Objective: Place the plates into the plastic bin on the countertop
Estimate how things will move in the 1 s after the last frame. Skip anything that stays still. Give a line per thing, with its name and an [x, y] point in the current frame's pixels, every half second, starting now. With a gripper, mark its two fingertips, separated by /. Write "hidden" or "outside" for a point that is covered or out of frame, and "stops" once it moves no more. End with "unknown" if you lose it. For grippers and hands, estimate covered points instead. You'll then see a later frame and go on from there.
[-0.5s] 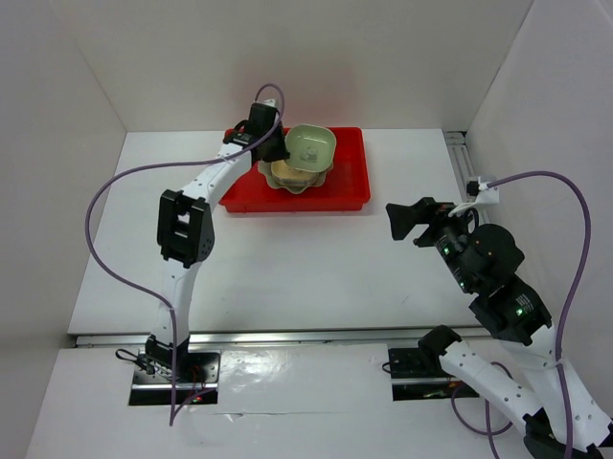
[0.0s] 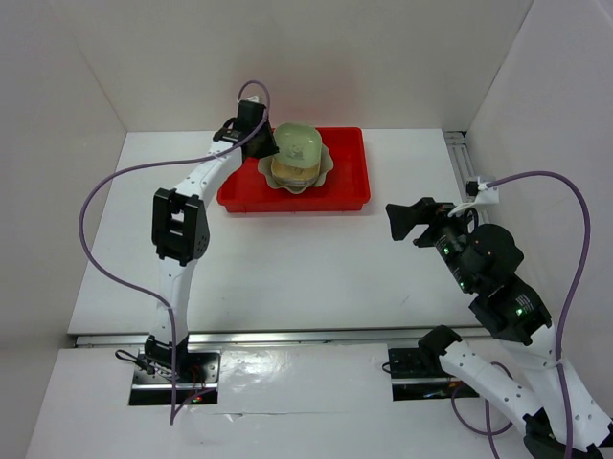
green square plate: [298, 145] [295, 160] [295, 161]
robot's left gripper: [270, 152]/[277, 149] [254, 155]/[281, 147] [180, 207]/[214, 197]

